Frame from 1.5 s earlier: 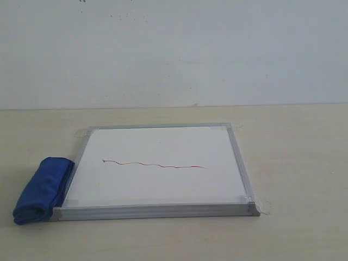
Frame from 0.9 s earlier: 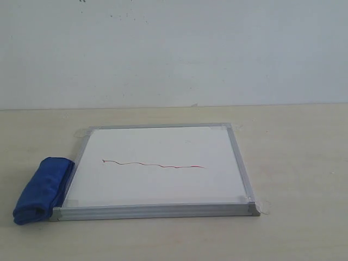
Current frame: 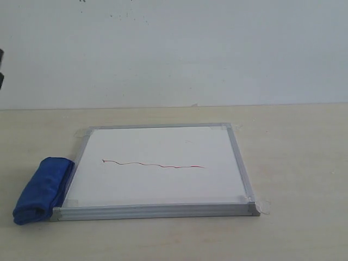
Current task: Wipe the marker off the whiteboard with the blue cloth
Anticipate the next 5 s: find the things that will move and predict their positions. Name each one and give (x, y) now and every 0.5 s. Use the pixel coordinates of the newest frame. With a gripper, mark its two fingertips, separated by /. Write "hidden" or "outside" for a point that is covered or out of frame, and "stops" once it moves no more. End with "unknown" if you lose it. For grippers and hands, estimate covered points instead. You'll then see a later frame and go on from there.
blue cloth: (43, 190) (43, 190) (43, 190) (43, 190) (43, 191) (38, 184) (64, 151) (102, 148) (126, 164) (96, 156) (112, 160)
robot's left gripper: outside (8, 149)/(41, 156) (18, 176)/(54, 181) (19, 176)/(54, 181) (26, 186)/(57, 189) (37, 185)/(47, 186) (61, 130)/(71, 132) (86, 150)/(94, 153) (136, 166)/(143, 171) (94, 155)/(102, 158) (135, 163)/(142, 168)

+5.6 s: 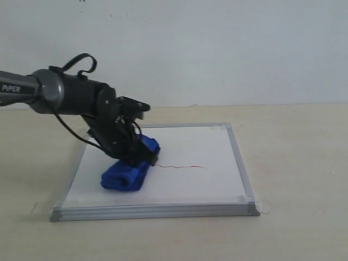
blue cloth: (130, 164) (150, 170) (153, 171) (136, 167) (128, 162) (146, 162) (141, 163) (158, 168) (135, 165) (131, 166) (135, 167)
robot's left gripper: (132, 164)/(140, 168) (122, 157)/(130, 162) (155, 168)/(162, 173) (118, 157)/(126, 161) (148, 166)/(155, 171) (155, 162)/(161, 168) (133, 158)/(140, 162) (128, 160)/(135, 163) (155, 168)/(161, 173) (126, 163)/(133, 168) (145, 165)/(152, 171)

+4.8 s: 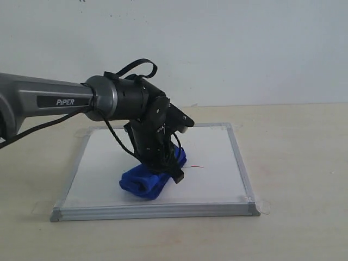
blue cloth: (153, 173) (108, 158) (139, 166) (170, 174) (201, 183) (200, 181) (199, 179) (198, 177) (196, 174) (193, 172) (188, 168)
robot's left gripper: (157, 171)/(163, 177) (107, 155)/(115, 159) (156, 169)/(163, 174) (164, 169)/(171, 174) (203, 184)/(211, 190) (147, 159)/(155, 163) (166, 164)/(173, 168) (200, 174)/(207, 180) (165, 160)/(172, 165) (208, 176)/(214, 182) (170, 158)/(177, 162)

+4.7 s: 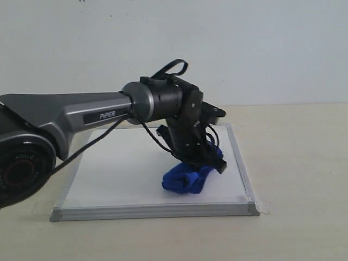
blue cloth: (192, 171) (185, 167) (177, 162) (170, 160) (165, 160) (232, 148) (276, 132) (272, 139) (263, 153) (259, 160) (261, 160)
robot's left gripper: (193, 167)/(200, 172) (190, 166)/(197, 171) (195, 162)/(202, 167) (203, 172)/(210, 178) (169, 157)/(176, 161) (231, 144)/(241, 144) (270, 129)/(279, 124) (267, 137)/(275, 132) (254, 153)/(262, 149) (253, 160)/(262, 155) (247, 162)/(273, 148)

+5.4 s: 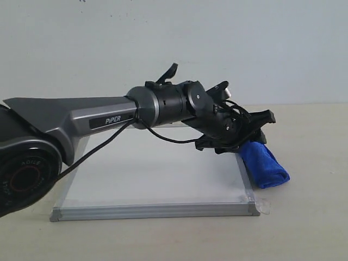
robot's left gripper: (247, 150)/(272, 142) (237, 164)/(239, 164) (197, 165)/(199, 165) (147, 233)/(150, 232) (118, 223)/(120, 224) (28, 124)/(30, 125) outside stops

